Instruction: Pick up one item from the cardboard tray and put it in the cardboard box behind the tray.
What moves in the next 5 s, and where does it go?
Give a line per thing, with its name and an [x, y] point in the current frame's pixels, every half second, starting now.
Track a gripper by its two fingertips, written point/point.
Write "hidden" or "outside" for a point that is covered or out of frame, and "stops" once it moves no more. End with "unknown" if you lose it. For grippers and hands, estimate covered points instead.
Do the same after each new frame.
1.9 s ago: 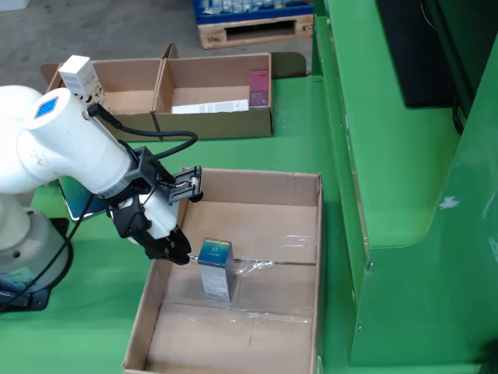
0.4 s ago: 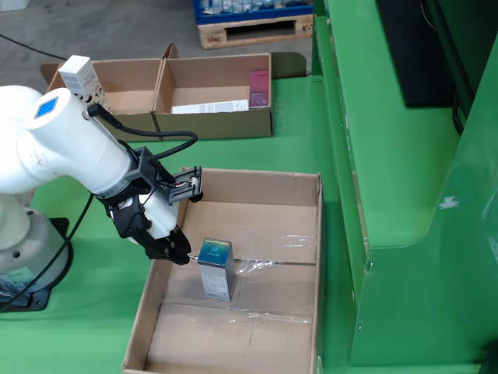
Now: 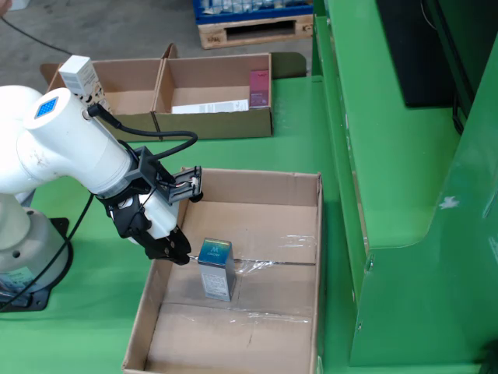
robot's right gripper: [188, 238]/[185, 267] [188, 238]/[185, 267] [188, 238]/[185, 267] [188, 238]/[185, 267] [188, 238]/[185, 267] [188, 238]/[185, 267] [188, 238]/[185, 267] [188, 238]/[185, 267] [188, 238]/[185, 267] [187, 235]/[184, 269] [184, 221]/[179, 278]

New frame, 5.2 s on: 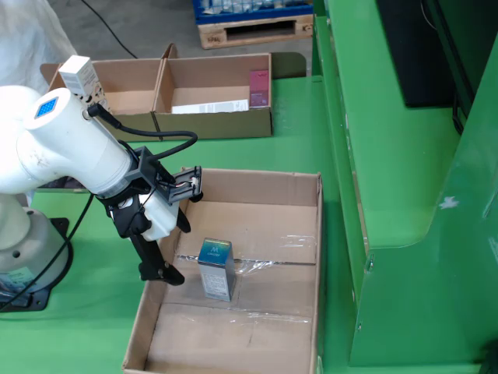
robot's right gripper: [182, 215]/[176, 280] [180, 210]/[173, 282] [180, 210]/[173, 282] [180, 210]/[173, 282] [196, 199]/[189, 267] [202, 206]/[196, 271] [216, 200]/[212, 266] [223, 199]/[219, 266] [222, 203]/[217, 269] [222, 209]/[216, 274] [218, 220]/[209, 286]

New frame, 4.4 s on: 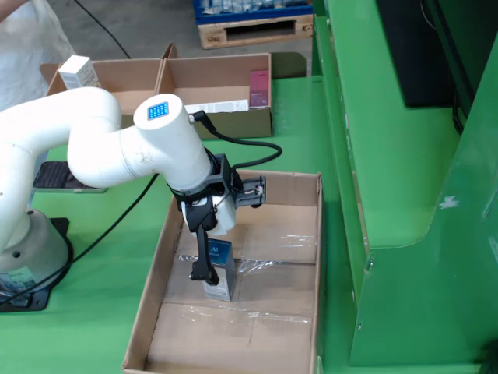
small teal carton: [217, 270] [217, 270] [217, 270] [217, 270] [217, 270] [217, 270] [217, 270] [218, 270] [218, 270] [218, 270] [217, 258]
robot's right gripper: [222, 208]/[216, 273] [219, 219]/[210, 285] [216, 227]/[206, 293] [216, 226]/[206, 292] [216, 226]/[206, 292] [217, 234]/[209, 289] [218, 247]/[213, 281] [217, 253]/[214, 278] [217, 253]/[214, 278] [217, 253]/[214, 278] [215, 243]/[212, 269]

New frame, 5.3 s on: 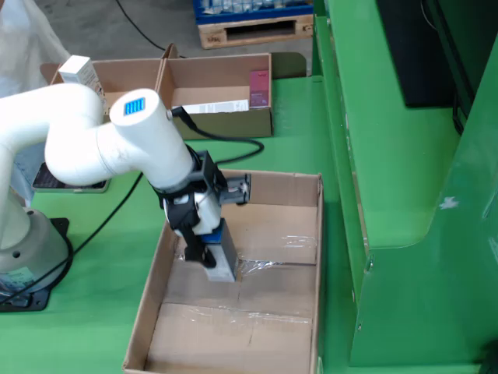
small teal carton: [216, 249] [217, 228] [214, 209] [207, 192] [204, 180] [205, 177] [205, 170] [199, 144] [182, 120] [167, 104] [151, 95]
robot's right gripper: [215, 231]/[212, 257] [215, 210]/[213, 237] [211, 196]/[211, 222] [202, 177]/[202, 203] [198, 164]/[199, 191] [198, 164]/[199, 190] [200, 155]/[202, 181] [191, 134]/[202, 156] [170, 114]/[186, 132] [156, 100]/[175, 114] [132, 88]/[155, 98]

